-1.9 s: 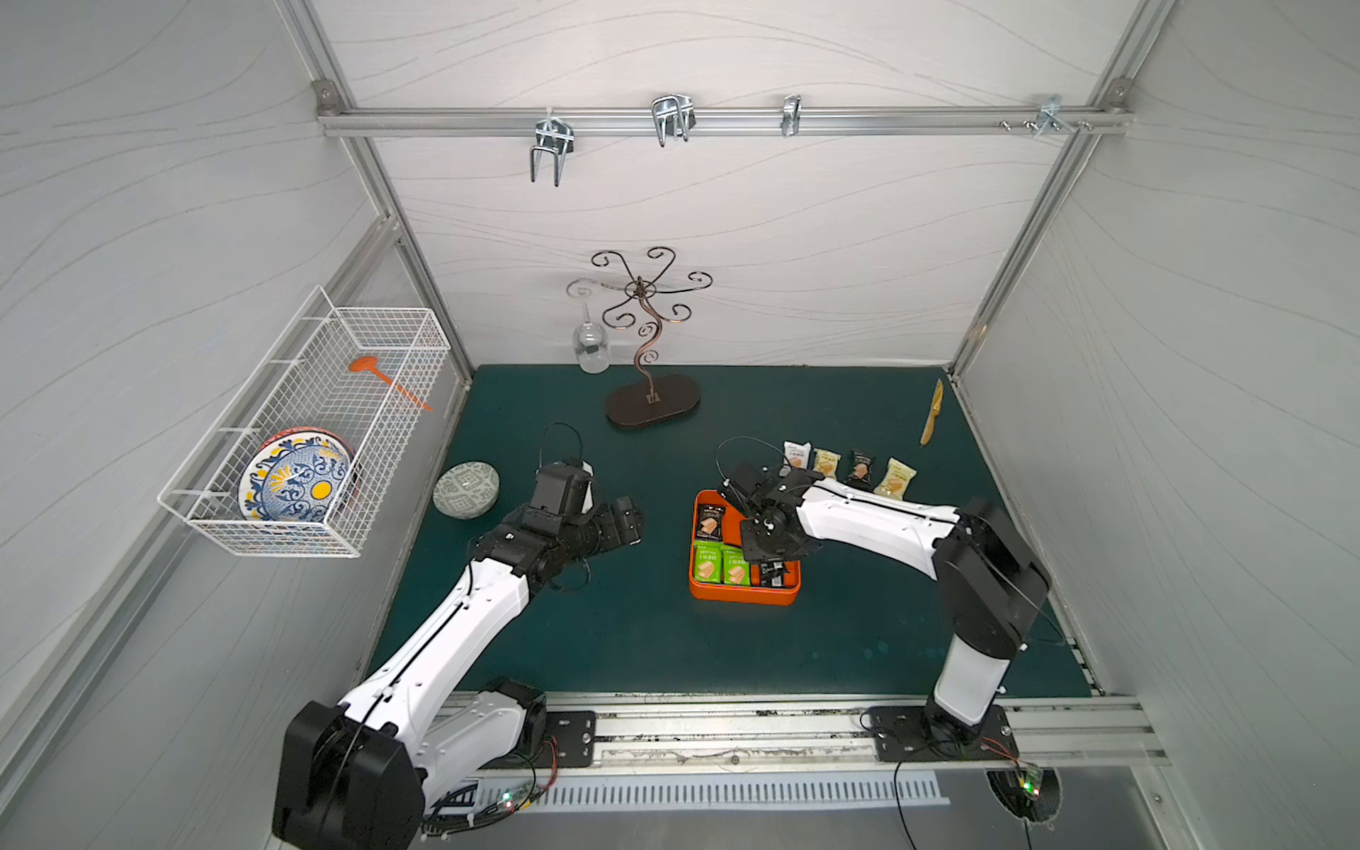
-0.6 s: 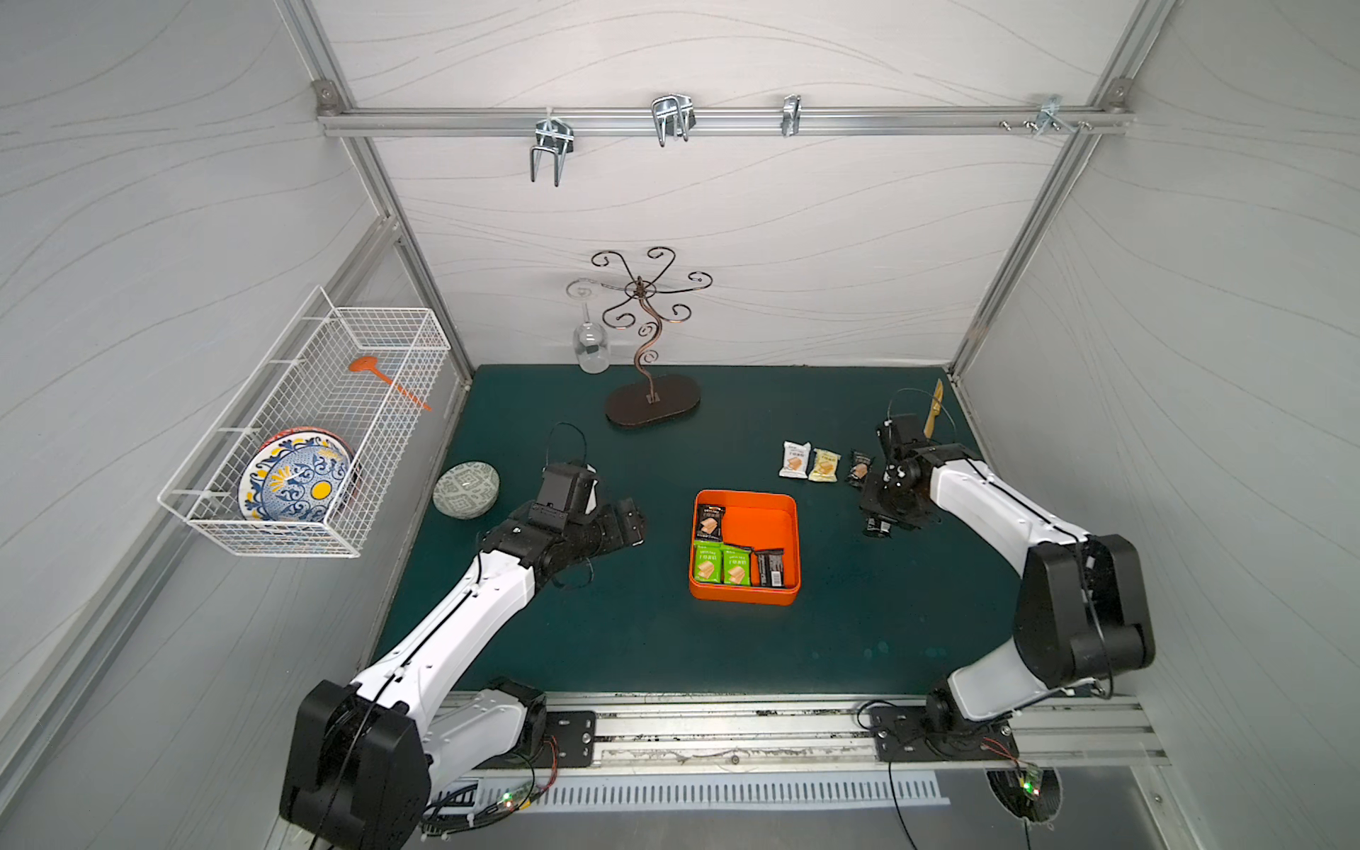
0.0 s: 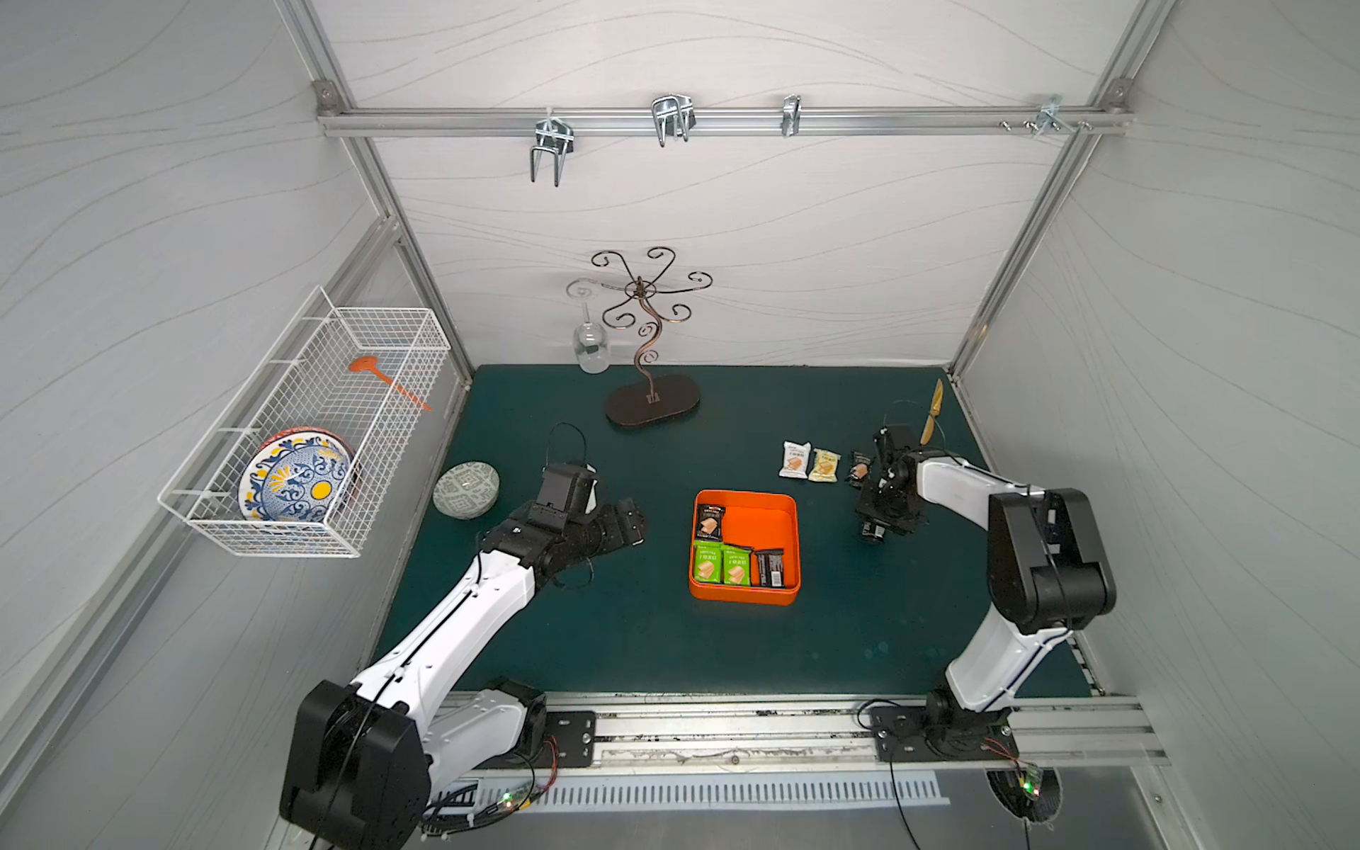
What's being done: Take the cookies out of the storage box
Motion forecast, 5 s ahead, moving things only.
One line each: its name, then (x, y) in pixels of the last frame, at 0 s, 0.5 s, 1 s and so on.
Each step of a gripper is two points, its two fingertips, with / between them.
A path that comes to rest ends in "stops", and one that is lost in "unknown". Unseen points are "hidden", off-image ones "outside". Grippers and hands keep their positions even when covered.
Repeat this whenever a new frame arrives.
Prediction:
right gripper: (863, 518)/(882, 523) (858, 514)/(888, 523) (808, 531)/(816, 510) (781, 543)/(797, 531) (755, 554)/(777, 552) (745, 561)/(772, 561) (738, 567)/(770, 565) (735, 567)/(769, 565) (742, 563)/(769, 563) (752, 560)/(775, 560) (763, 542)/(782, 542)

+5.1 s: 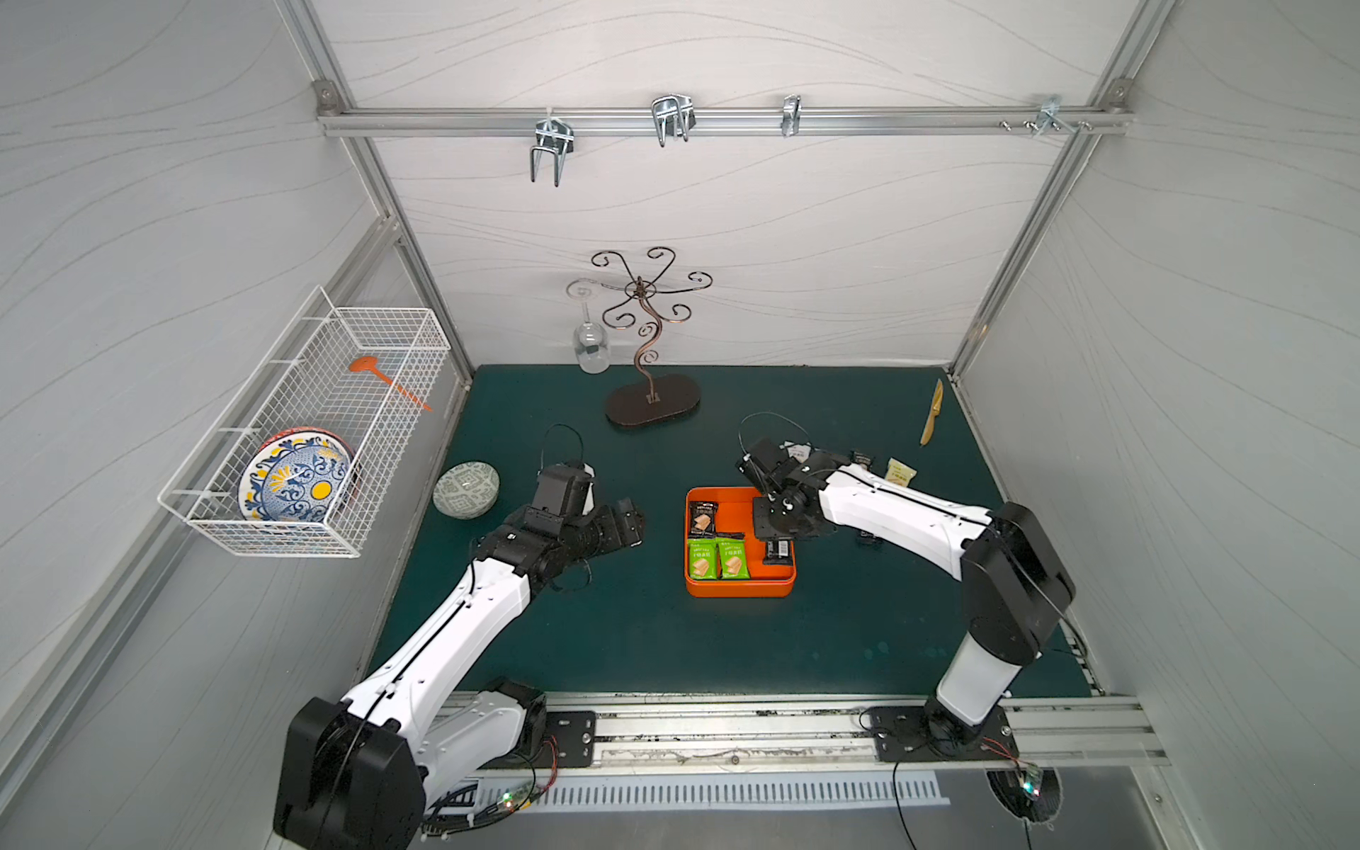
black packet with white label: (778, 550) (799, 521) (852, 523) (844, 525) (844, 525) (844, 525) hidden hidden hidden hidden (844, 525)
green cookie packet: (733, 559) (737, 557) (737, 557) (737, 557) (737, 557) (737, 557) (737, 557) (737, 557) (740, 558) (744, 561) (761, 545)
right gripper: (765, 538)/(784, 538) (791, 512)/(810, 514) (842, 512)/(861, 516) (835, 512)/(854, 516) (829, 508)/(861, 512) (778, 531)/(780, 501) (750, 548)/(765, 529) (726, 562)/(755, 557) (726, 565)/(754, 560) (733, 565)/(752, 561) (751, 540)/(768, 539)

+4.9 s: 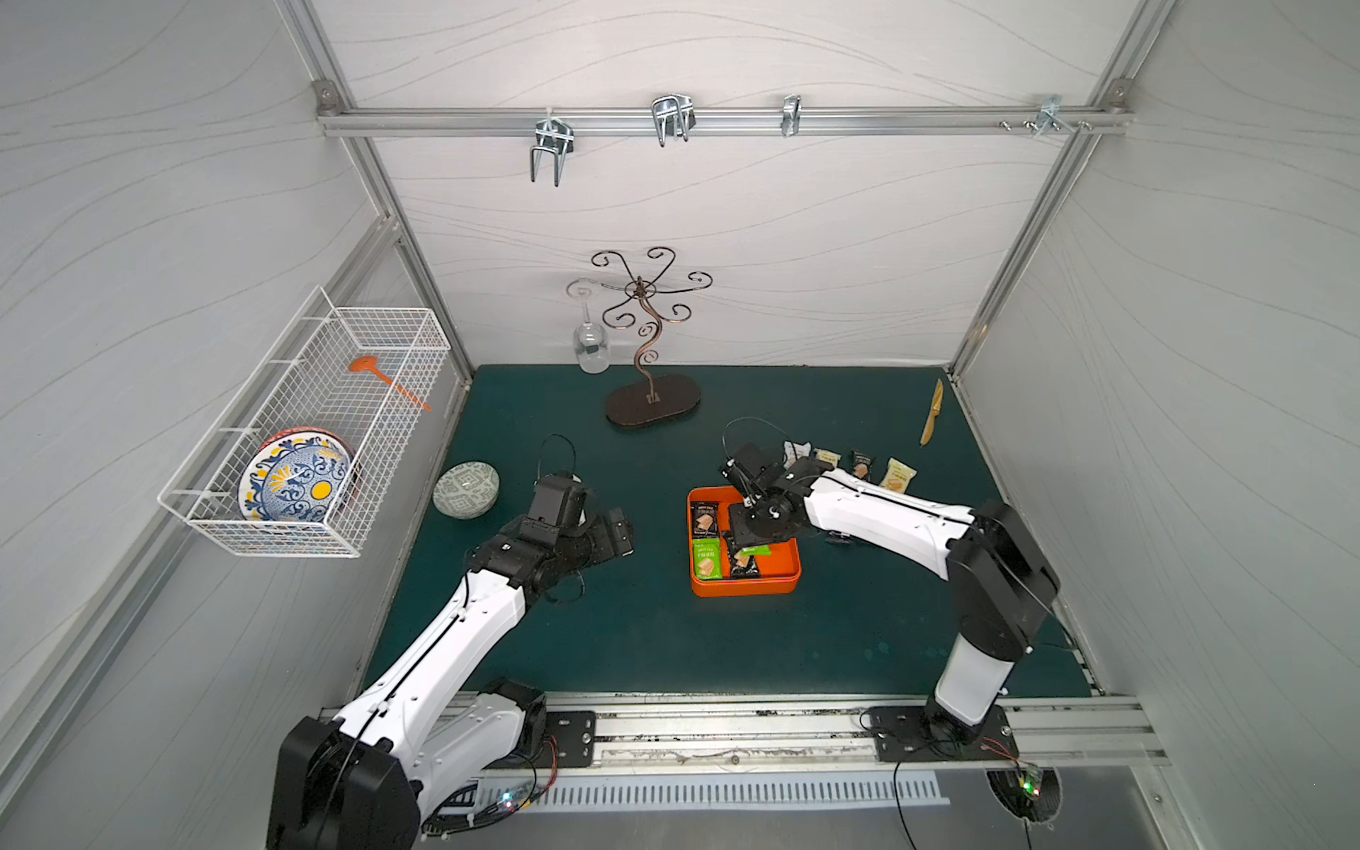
green cookie packet: (754, 548) (807, 525) (835, 515) (824, 524) (817, 523) stops
left gripper: (625, 514)/(631, 550) (629, 516)/(637, 549) (631, 516)/(640, 550) (631, 516)/(638, 552) (629, 516)/(636, 552) (647, 502)/(650, 536) (700, 505)/(692, 528) (722, 518)/(694, 525) stops
right gripper: (744, 544)/(761, 542) (798, 518)/(815, 518) (827, 507)/(844, 509) (819, 513)/(835, 515) (814, 511)/(837, 513) (808, 497)/(834, 505) (820, 507)/(838, 516) (829, 512)/(846, 522) stops

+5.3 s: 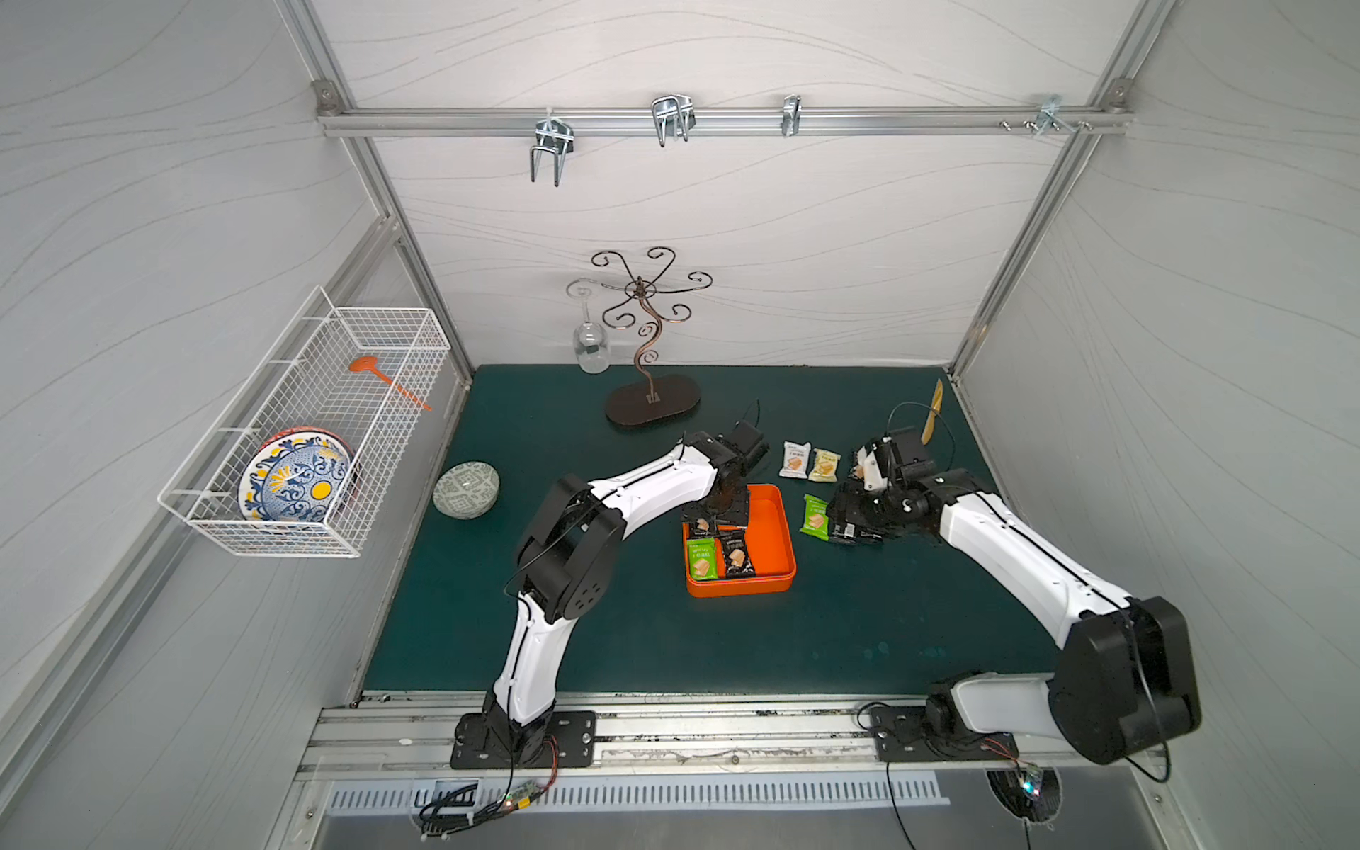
black cookie packet: (701, 521) (700, 521) (700, 521) (700, 521) (702, 513) (686, 501) (646, 505) (628, 511) stops
left gripper: (720, 525)/(695, 525) (718, 526)/(696, 524) (715, 527)/(698, 523) (713, 526)/(700, 522) (713, 517)/(701, 514) (697, 506)/(683, 504) (657, 508)/(642, 506) (638, 513)/(623, 511) (646, 514)/(628, 512) (654, 509)/(622, 510) (648, 495)/(618, 499)
right gripper: (833, 512)/(850, 523) (834, 512)/(851, 523) (835, 512)/(852, 523) (835, 512)/(852, 523) (835, 512)/(852, 523) (826, 509)/(843, 520) (813, 504)/(830, 516) (815, 504)/(832, 516) (816, 505)/(833, 518) (798, 516)/(814, 532) (748, 535)/(763, 555)

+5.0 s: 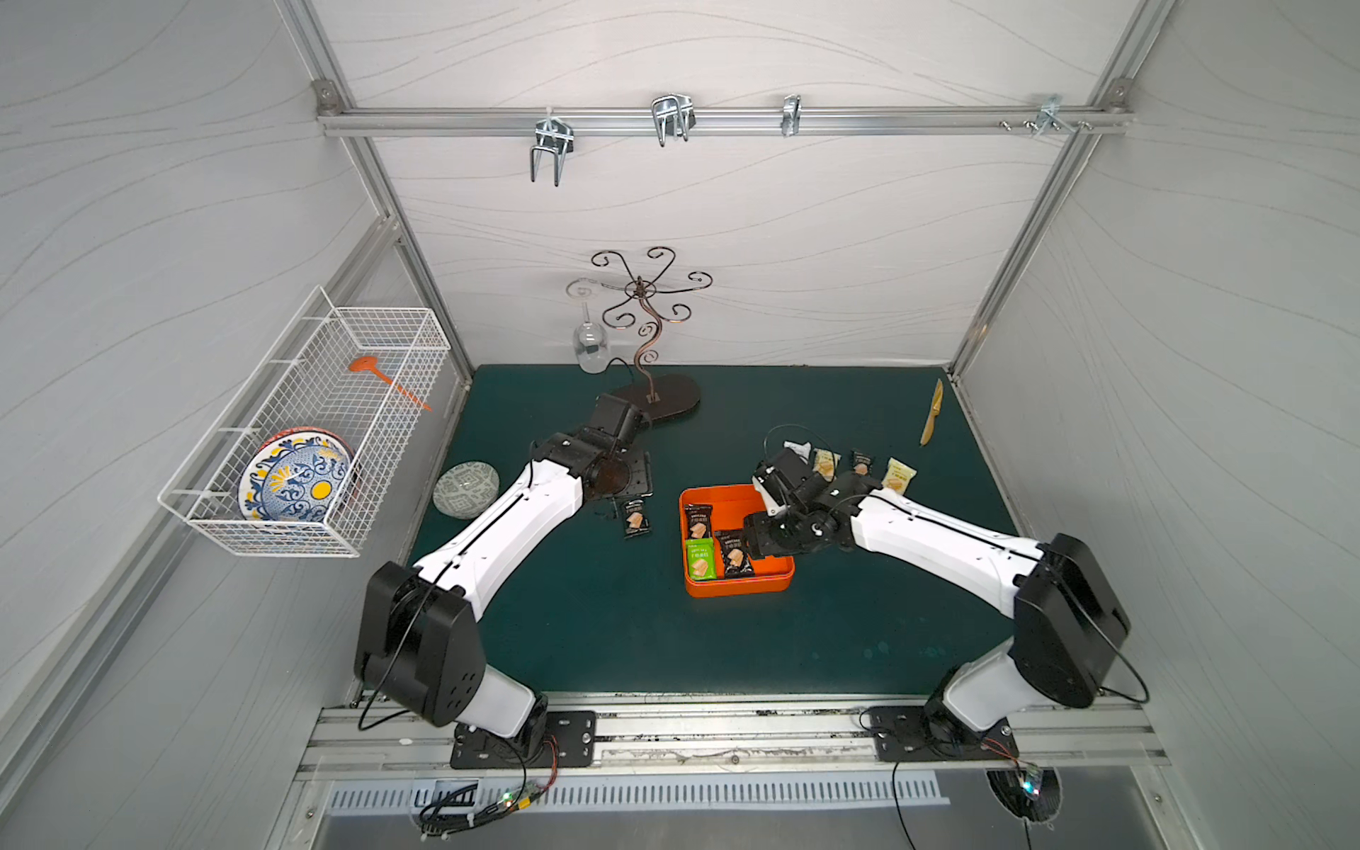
black cookie packet: (733, 555) (733, 555) (733, 555) (737, 555) (739, 549) (761, 528) (811, 513) (828, 548) (831, 567) stops
left gripper: (648, 495)/(618, 499) (635, 497)/(620, 515) (625, 495)/(627, 529) (620, 495)/(622, 529) (615, 495)/(617, 529) (617, 497)/(619, 530) (626, 500)/(628, 532) (632, 499)/(634, 530) (633, 497)/(635, 527) (632, 497)/(634, 527) (620, 503)/(624, 533)
right gripper: (748, 535)/(763, 555) (729, 544)/(753, 552) (718, 552)/(748, 548) (724, 552)/(746, 546) (728, 543)/(745, 539) (749, 521)/(766, 518) (801, 505)/(819, 506) (819, 541)/(838, 543) (820, 558)/(844, 561) (805, 545)/(834, 548) (751, 548)/(777, 550)

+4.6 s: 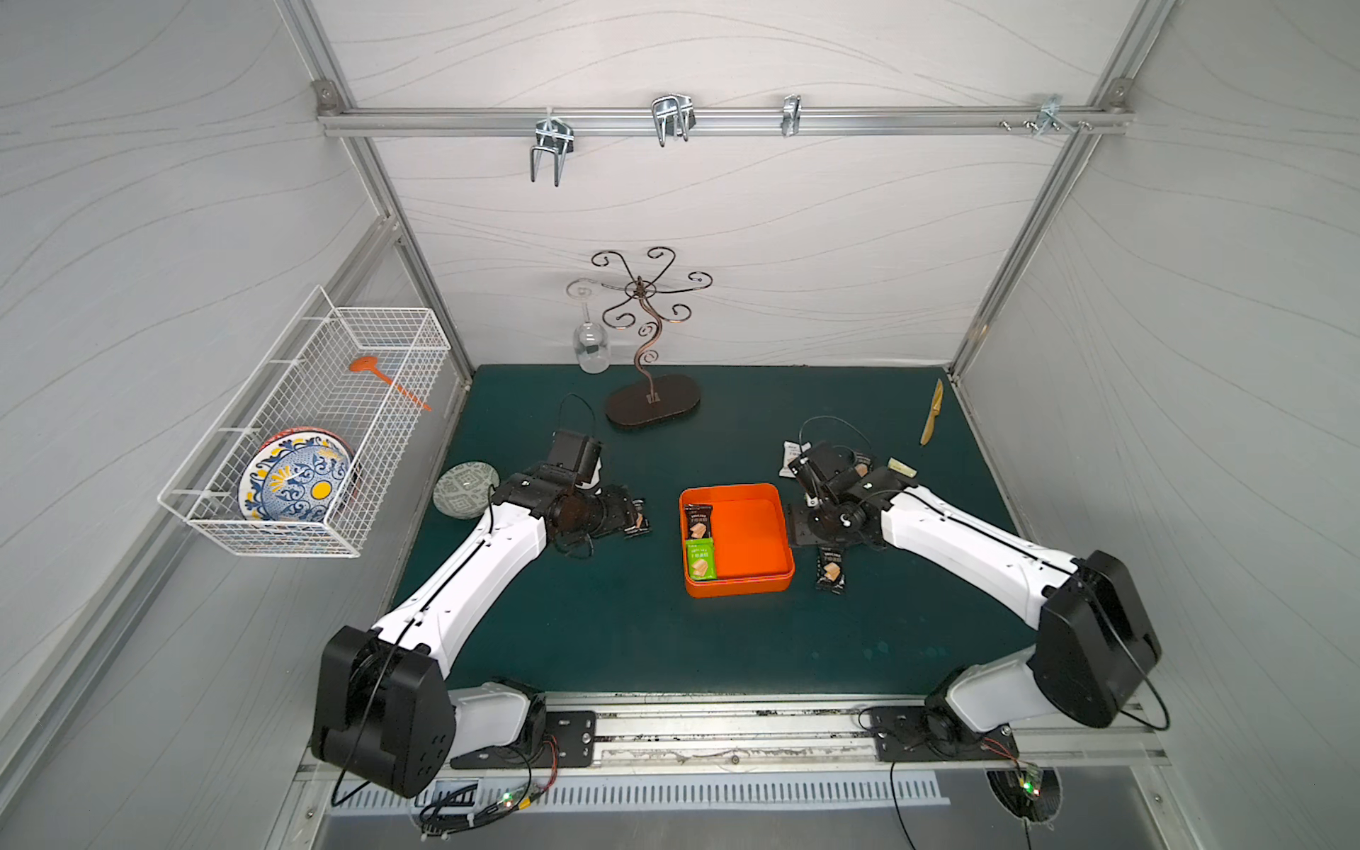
green cookie packet: (701, 559) (701, 559) (701, 559) (701, 563) (702, 562) (703, 560) (723, 539) (736, 526) (760, 486) (767, 449) (755, 452)
right gripper: (799, 540)/(829, 542) (739, 550)/(764, 552) (697, 558)/(720, 560) (691, 561)/(712, 561) (695, 560)/(712, 560) (701, 557)/(714, 557) (726, 530)/(738, 533) (740, 517)/(751, 523) (766, 477)/(776, 484) (777, 440)/(785, 448) (766, 438)/(778, 450)

